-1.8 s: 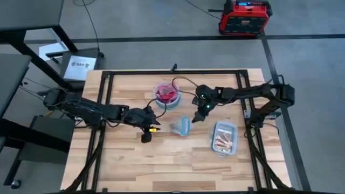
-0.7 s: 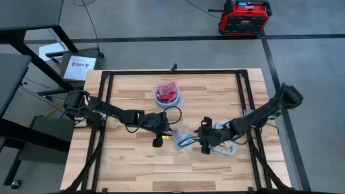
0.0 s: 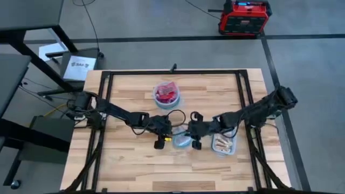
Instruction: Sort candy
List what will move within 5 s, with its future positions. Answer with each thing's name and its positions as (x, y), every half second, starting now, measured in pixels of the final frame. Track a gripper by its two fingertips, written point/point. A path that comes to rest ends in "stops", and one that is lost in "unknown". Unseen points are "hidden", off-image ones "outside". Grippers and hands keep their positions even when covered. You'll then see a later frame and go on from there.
small round blue-rimmed lid: (183, 140) (184, 132) (185, 128) (184, 131) (184, 135) (183, 136) (184, 135) (185, 136) stops
left gripper: (175, 137)/(175, 133) (172, 142)/(172, 137) (167, 142)/(168, 138) (168, 138)/(169, 134) (169, 134)/(169, 130) (171, 130)/(171, 125) (175, 133)/(176, 129) (176, 135)/(177, 130) (175, 135)/(176, 131) (174, 135)/(175, 131) (177, 134)/(178, 129)
right gripper: (184, 135)/(185, 131) (185, 126)/(184, 124) (189, 121)/(188, 120) (184, 130)/(184, 124) (179, 138)/(179, 129) (177, 140)/(178, 131) (176, 140)/(178, 131) (178, 141)/(179, 132) (179, 141)/(180, 132) (181, 141)/(181, 132) (188, 143)/(188, 134)

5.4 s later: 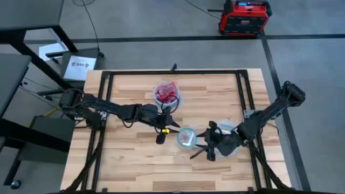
small round blue-rimmed lid: (187, 137) (187, 138) (188, 138) (188, 137) (188, 137) (188, 135) (189, 132) (189, 131) (189, 129) (189, 129) (187, 136)
left gripper: (180, 132)/(181, 127) (185, 137)/(187, 133) (188, 138)/(189, 134) (191, 143)/(193, 138) (191, 143)/(193, 138) (193, 144)/(195, 139) (195, 144)/(196, 139) (195, 145)/(196, 141) (189, 145)/(191, 141) (182, 128)/(183, 124) (182, 139)/(184, 135)
right gripper: (195, 145)/(196, 136) (201, 149)/(203, 141) (198, 148)/(201, 141) (197, 148)/(199, 141) (201, 144)/(201, 143) (197, 144)/(197, 142) (194, 143)/(194, 141) (191, 144)/(192, 142) (198, 148)/(199, 147) (197, 143)/(197, 141) (198, 144)/(199, 133)

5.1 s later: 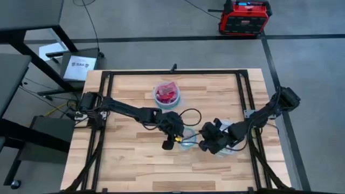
left gripper: (182, 141)/(184, 137) (180, 131)/(181, 128) (180, 135)/(181, 131) (181, 138)/(182, 134) (184, 140)/(186, 135) (188, 141)/(190, 136) (190, 142)/(191, 138) (192, 144)/(193, 139) (184, 138)/(185, 133) (174, 130)/(175, 125) (167, 129)/(167, 123)
right gripper: (198, 144)/(199, 131) (197, 148)/(198, 147) (199, 148)/(200, 147) (201, 148)/(202, 147) (197, 149)/(197, 147) (193, 150)/(194, 148) (192, 150)/(193, 148) (192, 150)/(192, 148) (190, 150)/(190, 146) (187, 150)/(187, 142) (190, 135)/(191, 128)

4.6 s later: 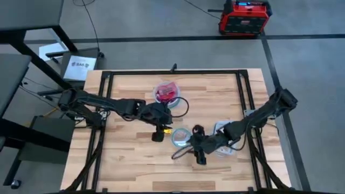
small round clear candy container: (182, 140) (182, 140) (182, 140) (188, 133) (194, 121) (196, 119) stops
small round blue-rimmed lid: (181, 137) (182, 138) (182, 137) (189, 129) (196, 116) (198, 114) (198, 114) (198, 114) (198, 114) stops
left gripper: (172, 128)/(173, 123) (166, 129)/(166, 124) (162, 129)/(162, 124) (164, 135)/(164, 130) (173, 147)/(174, 142) (180, 142)/(180, 137) (184, 133)/(184, 129) (186, 130)/(185, 125) (187, 129)/(186, 125) (188, 128)/(187, 124) (189, 126)/(188, 122)
right gripper: (187, 150)/(187, 142) (189, 135)/(190, 128) (185, 134)/(186, 127) (191, 131)/(191, 124) (192, 131)/(194, 122) (194, 129)/(196, 120) (196, 127)/(198, 117) stops

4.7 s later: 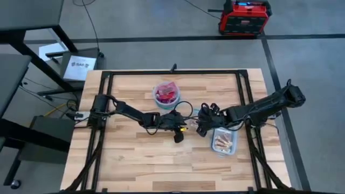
small round clear candy container: (196, 120) (199, 120) (201, 120) (203, 119) (201, 119) (197, 118) (194, 119) (192, 122) (192, 122) (192, 122) (208, 112)
small round blue-rimmed lid: (199, 114) (202, 115) (204, 116) (207, 116) (204, 117) (199, 116) (195, 117) (192, 120) (192, 120) (192, 120) (209, 109)
left gripper: (188, 128)/(187, 124) (190, 125)/(188, 121) (190, 122)/(189, 118) (189, 124)/(187, 119) (188, 123)/(188, 117) (188, 125)/(188, 119) (186, 128)/(185, 123) (181, 130)/(181, 125) (181, 130)/(181, 125) (182, 130)/(181, 125) (200, 123)/(199, 117)
right gripper: (196, 123)/(197, 116) (195, 125)/(196, 117) (193, 126)/(195, 118) (199, 127)/(202, 116) (197, 123)/(201, 114) (192, 116)/(195, 110) (193, 115)/(195, 109) (194, 117)/(195, 110) (196, 122)/(198, 115) (198, 129)/(202, 121) (201, 127)/(204, 119)

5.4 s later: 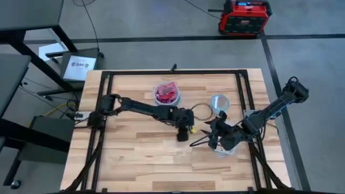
rectangular clear candy container: (224, 138) (224, 138) (224, 138) (224, 137) (216, 136) (188, 141) (186, 144) (189, 146) stops
left gripper: (195, 130)/(195, 125) (166, 141)/(167, 136) (164, 138)/(165, 133) (163, 136)/(163, 131) (164, 136)/(163, 131) (164, 136)/(164, 131) (164, 136)/(163, 131) (163, 136)/(163, 131) (164, 136)/(164, 131) (166, 136)/(166, 131) (168, 136)/(168, 130)
right gripper: (201, 130)/(204, 122) (205, 135)/(208, 129) (207, 137)/(210, 131) (209, 138)/(211, 133) (204, 140)/(205, 137) (184, 148)/(185, 146) (186, 150)/(186, 146) (200, 150)/(199, 146) (208, 151)/(208, 148) (214, 152)/(215, 148) (220, 154)/(223, 147)

